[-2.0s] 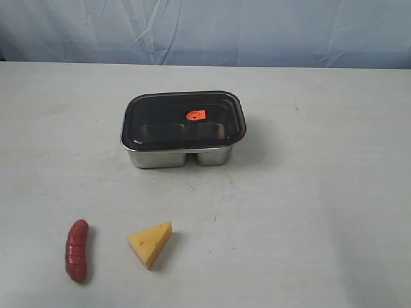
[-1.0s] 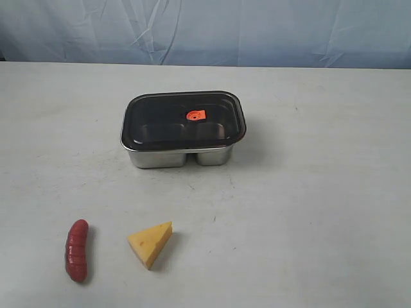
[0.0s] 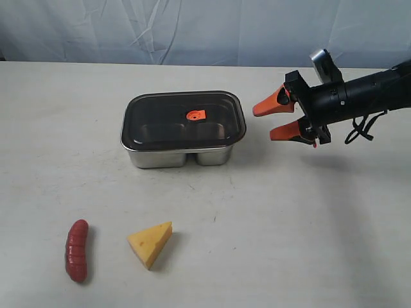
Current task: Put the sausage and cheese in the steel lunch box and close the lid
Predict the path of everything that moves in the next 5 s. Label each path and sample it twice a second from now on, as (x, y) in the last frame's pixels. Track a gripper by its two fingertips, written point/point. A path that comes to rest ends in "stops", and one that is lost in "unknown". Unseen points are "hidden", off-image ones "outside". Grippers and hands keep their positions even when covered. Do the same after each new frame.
dark translucent lid with orange valve: (184, 121) (184, 121) (184, 121) (181, 119) (176, 115) (164, 88) (254, 64) (343, 122) (311, 182) (304, 207) (304, 207)
robot's right gripper: (254, 112)/(269, 133) (240, 116)/(254, 132) (230, 117)/(245, 132) (234, 123)/(239, 127) (226, 121)/(229, 124) (220, 90)/(222, 92) (259, 68)/(262, 69) (401, 183)/(405, 178) (354, 216)/(355, 212) (327, 232)/(344, 193) (185, 222)/(202, 186)

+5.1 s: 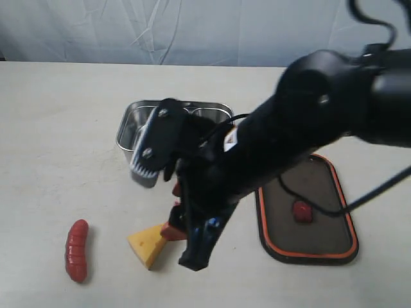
yellow cheese wedge: (150, 243) (150, 243) (147, 243) (149, 258) (135, 261) (133, 259) (132, 257) (133, 232) (165, 149) (204, 129) (205, 136)
robot's right gripper: (166, 233)/(178, 194) (154, 251)/(153, 214) (149, 254)/(145, 217) (164, 274)/(158, 237) (154, 258)/(154, 254) (153, 269)/(152, 249) (135, 274)/(135, 220) (127, 264)/(130, 235) (197, 119)/(214, 102) (197, 127)/(214, 114) (192, 109)/(216, 95)

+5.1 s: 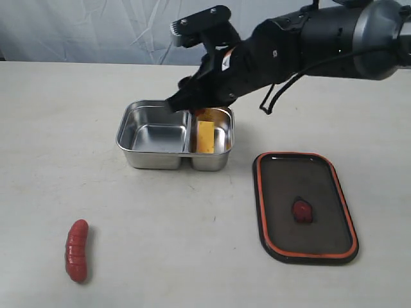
red sausage: (76, 250) (78, 250) (79, 249) (95, 208) (113, 165) (127, 157) (141, 148) (146, 145) stops
robot's right gripper: (179, 104)/(205, 92) (71, 220)/(105, 198) (54, 263)/(88, 242) (77, 267)/(98, 252) (112, 159)/(131, 143) (161, 118)/(177, 110) (158, 138)/(183, 123) (221, 95)/(237, 80) (288, 247)/(306, 225) (261, 254)/(286, 234) (258, 252)/(276, 240)

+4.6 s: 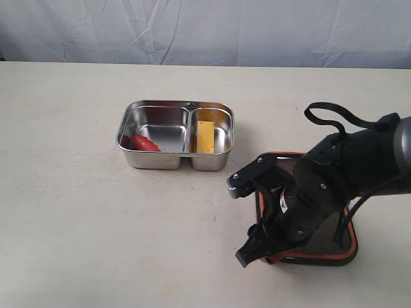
dark translucent lid with orange valve: (304, 207) (303, 205) (314, 215) (320, 204) (317, 185) (289, 180) (262, 196) (244, 193) (216, 186) (182, 189) (172, 202)
robot's left gripper: outside outside outside outside outside outside outside outside outside (114, 91)/(114, 91) (132, 104)/(133, 104)
robot's right gripper: (257, 253)/(282, 235) (258, 251)/(275, 240) (262, 252)/(271, 247) (267, 238)/(277, 233) (268, 216)/(278, 212) (249, 240)/(258, 232) (233, 260)/(241, 248) (224, 275)/(230, 260) (208, 282)/(213, 263) outside outside

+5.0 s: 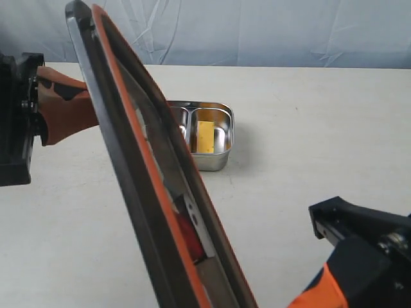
dark translucent lid with orange valve: (172, 202) (169, 199) (166, 196) (216, 174) (266, 152) (261, 126) (251, 109) (263, 150) (310, 119) (342, 76) (339, 73)
robot's left gripper: (132, 104)/(133, 104) (147, 97)/(147, 97) (145, 106)/(147, 117) (142, 87)/(151, 109) (141, 122)/(149, 132) (143, 125)/(151, 131) (82, 113)/(104, 111) (153, 91)/(153, 92) (167, 114)/(183, 129) (212, 157)/(225, 187) (242, 128)/(266, 156)
robot's right gripper: outside outside outside outside outside/(309, 300) (233, 248)/(232, 223) (233, 216)/(235, 197) (246, 245)/(251, 229) (242, 162)/(250, 156) (293, 70)/(299, 75) (287, 71)/(294, 77)

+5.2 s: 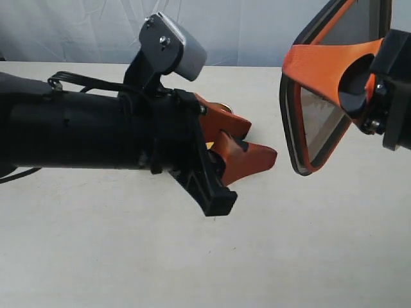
dark translucent lid with orange valve: (336, 73) (326, 78) (335, 75) (340, 75) (348, 71) (323, 70) (240, 69) (186, 69) (169, 89) (180, 114) (183, 119)
robot's left gripper: (253, 136)/(279, 167) (270, 134)/(297, 165) (286, 132)/(316, 160) (295, 128)/(322, 151) (306, 134)/(315, 144) (258, 109)/(266, 119) (194, 66)/(200, 77) (120, 78)/(123, 90) (91, 82)/(96, 95) (133, 102)/(132, 113) (131, 102)/(131, 114)
robot's right gripper: (286, 61)/(292, 68) (274, 69)/(281, 76) (283, 66)/(289, 73) (279, 68)/(286, 75) (281, 72)/(283, 74) (256, 91)/(276, 105) (272, 100)/(301, 108) (310, 99)/(325, 106) (306, 59)/(311, 69) (286, 95)/(287, 96) (278, 107)/(278, 109)

